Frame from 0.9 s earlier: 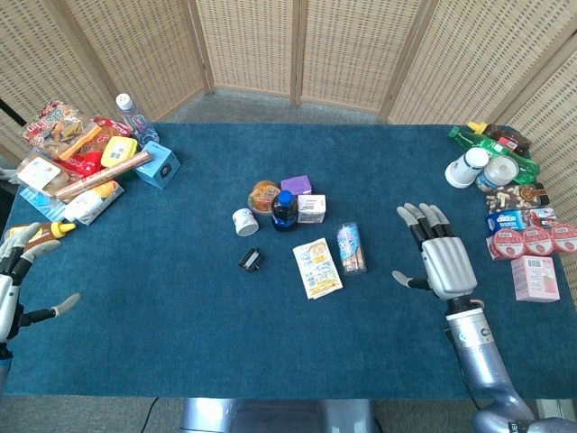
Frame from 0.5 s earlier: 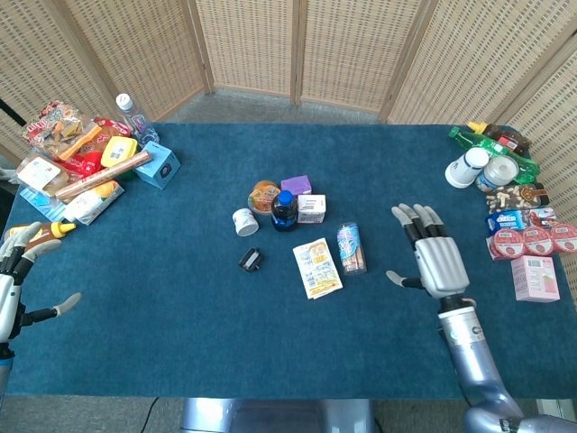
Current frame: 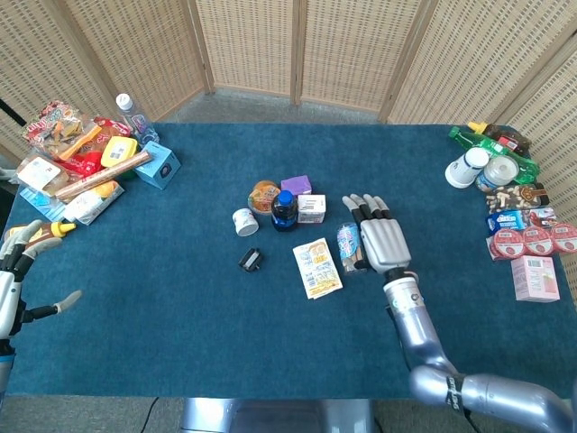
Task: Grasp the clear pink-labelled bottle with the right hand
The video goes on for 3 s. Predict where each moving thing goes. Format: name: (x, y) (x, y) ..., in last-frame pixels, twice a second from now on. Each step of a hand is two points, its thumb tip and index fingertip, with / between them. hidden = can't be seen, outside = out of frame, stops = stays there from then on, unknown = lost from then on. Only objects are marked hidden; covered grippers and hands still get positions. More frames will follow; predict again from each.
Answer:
clear bottle with pink and blue label: (352, 249) (352, 249) (352, 248) (353, 248) (354, 247) (356, 244) (357, 238)
right hand: (345, 262)/(343, 198) (339, 259)/(340, 199) (344, 265)/(349, 207) (349, 268)/(356, 211) (348, 264)/(354, 215) (347, 258)/(352, 222) (350, 253)/(355, 216)

